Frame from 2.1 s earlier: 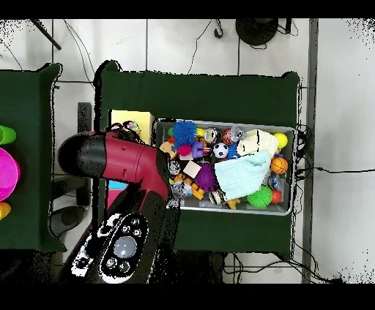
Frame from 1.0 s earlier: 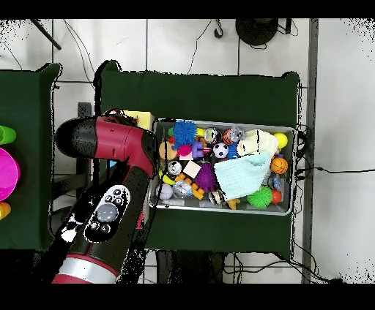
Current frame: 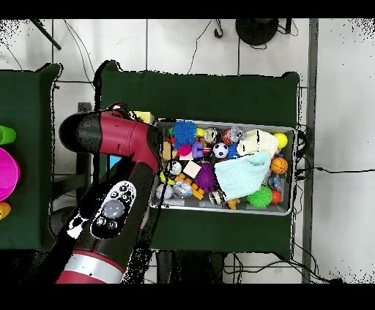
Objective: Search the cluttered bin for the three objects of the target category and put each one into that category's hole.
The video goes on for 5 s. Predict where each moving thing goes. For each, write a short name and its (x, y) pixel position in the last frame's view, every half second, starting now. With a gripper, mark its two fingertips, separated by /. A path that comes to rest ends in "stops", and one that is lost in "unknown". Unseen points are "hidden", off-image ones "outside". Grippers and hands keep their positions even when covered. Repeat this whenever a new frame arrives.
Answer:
gripper: (134, 111)/(143, 120) (134, 110)/(143, 119) (135, 110)/(138, 113) (136, 109)/(136, 109) (138, 108)/(138, 108) (139, 112)/(139, 112) (139, 116)/(139, 116) (136, 116)/(136, 116) (136, 117)/(136, 117) (133, 124)/(133, 124) (135, 129)/(135, 129)

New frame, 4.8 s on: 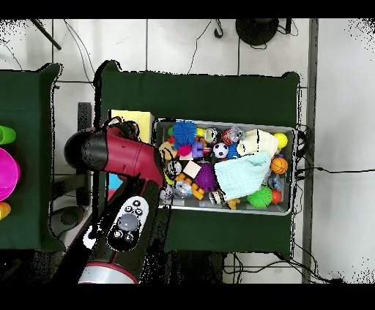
gripper: (133, 127)/(133, 127) (137, 130)/(137, 130) (140, 130)/(140, 130) (135, 130)/(135, 130) (123, 132)/(123, 132) (120, 131)/(120, 131) (120, 131)/(120, 131) (121, 132)/(121, 132) (123, 136)/(123, 136) stops

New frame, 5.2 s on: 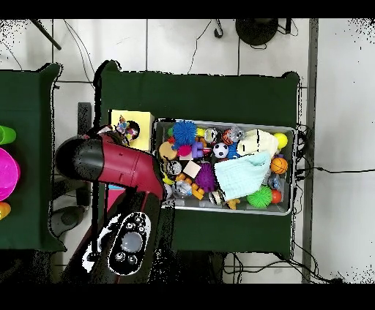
gripper: (123, 137)/(123, 137) (128, 137)/(128, 137) (136, 137)/(136, 137) (137, 134)/(137, 134) (136, 134)/(136, 134) (135, 137)/(135, 137) (140, 136)/(140, 136) (141, 139)/(141, 139) (137, 143)/(137, 143) (135, 145)/(135, 145) (125, 143)/(125, 143)

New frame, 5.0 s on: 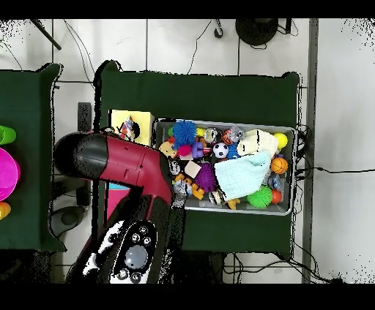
gripper: (125, 143)/(125, 143) (119, 141)/(119, 141) (119, 143)/(119, 143) (123, 144)/(123, 144) (125, 143)/(125, 143) (125, 141)/(125, 141) (125, 139)/(125, 139) (131, 136)/(131, 136) (136, 134)/(136, 134) stops

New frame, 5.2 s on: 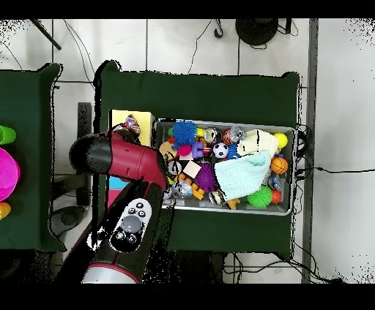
gripper: (137, 135)/(137, 135) (136, 137)/(136, 137) (135, 138)/(135, 138) (131, 143)/(131, 143) (138, 138)/(138, 138) (165, 134)/(165, 134) (196, 135)/(196, 135) (205, 140)/(206, 141) (192, 140)/(200, 149) (185, 143)/(194, 150) (181, 147)/(190, 154)

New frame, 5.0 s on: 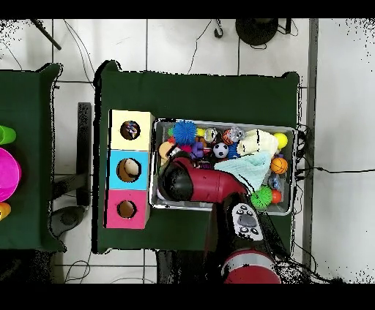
multicolored spiky caterpillar toy: (178, 142) (177, 142) (177, 140) (176, 138) (176, 137) (181, 143) (189, 151) (197, 162) (201, 168) stops
gripper: (181, 147)/(190, 154) (177, 148)/(186, 155) (174, 146)/(183, 153) (179, 142)/(183, 145) (179, 143)/(179, 143) (185, 149)/(185, 149) (194, 158)/(194, 158) (198, 171)/(198, 171) (200, 178)/(206, 184) (204, 180)/(212, 188) (215, 183)/(223, 190)

